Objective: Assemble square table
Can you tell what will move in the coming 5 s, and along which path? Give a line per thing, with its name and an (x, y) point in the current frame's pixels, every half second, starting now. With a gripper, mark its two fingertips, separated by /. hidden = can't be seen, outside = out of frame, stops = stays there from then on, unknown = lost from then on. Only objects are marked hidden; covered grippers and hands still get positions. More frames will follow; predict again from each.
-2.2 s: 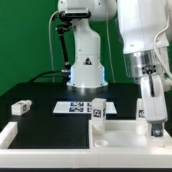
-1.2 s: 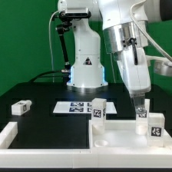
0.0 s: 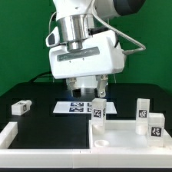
gripper: (78, 97)/(98, 97) (34, 101)/(58, 99) (15, 104)/(38, 103) (6, 107)/(26, 106) (5, 106)/(24, 105) (15, 105)/(35, 104) (15, 105)/(35, 104) (6, 103)/(23, 103) (6, 104)/(23, 104) (14, 106)/(24, 107) (15, 106)/(23, 106)

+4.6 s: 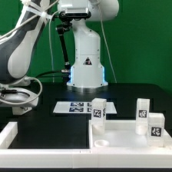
white table leg with tags: (22, 107) (22, 107) (21, 95) (24, 87) (32, 85) (53, 85) (68, 83) (86, 92) (98, 98) (90, 103) (97, 111)
gripper: (14, 106)/(24, 107) (15, 106)/(23, 106) (19, 89)/(27, 88) (14, 89)/(22, 88) (32, 76)/(43, 76) (44, 79)/(55, 79) (67, 71)/(80, 72) (77, 79)/(90, 80) (92, 87)/(106, 87) (84, 91)/(98, 91) (91, 100)/(105, 101)

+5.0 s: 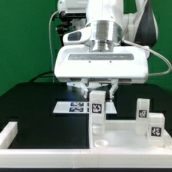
white table leg with tags: (97, 111) (100, 118) (101, 123) (101, 125) (102, 128) (102, 128) (102, 128) (102, 128) (102, 128) stops
gripper: (91, 100)/(105, 101) (94, 109)/(108, 110) (97, 112)/(111, 113) (95, 113)/(109, 114) (87, 113)/(116, 114) (86, 113)/(117, 114) (84, 113)/(115, 114) (89, 116)/(120, 115) (91, 117)/(119, 117) (99, 116)/(111, 118) (104, 116)/(106, 120)

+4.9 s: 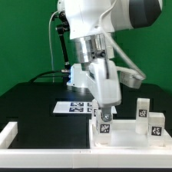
gripper: (103, 116)/(106, 120) (104, 117)/(111, 121) (94, 118)/(120, 122) (90, 122)/(115, 124) (96, 122)/(107, 124) (98, 122)/(100, 126) (96, 120)/(111, 127) (90, 122)/(119, 125) (93, 124)/(118, 125) (98, 124)/(109, 126) (102, 123)/(104, 127)

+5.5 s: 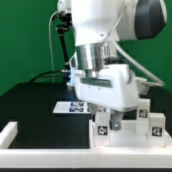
gripper: (99, 123)/(112, 128) (90, 124)/(119, 126) (91, 124)/(116, 126) (96, 123)/(106, 126) (100, 123)/(101, 126) (100, 122)/(113, 128) (91, 124)/(118, 127) (90, 125)/(116, 126) (97, 124)/(109, 126) (100, 123)/(104, 127) (104, 123)/(103, 128)

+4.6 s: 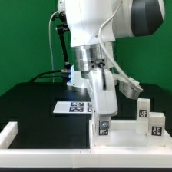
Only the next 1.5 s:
gripper: (102, 123)/(104, 127) (105, 123)/(103, 128) (106, 123)/(100, 129) (120, 96)/(111, 103)

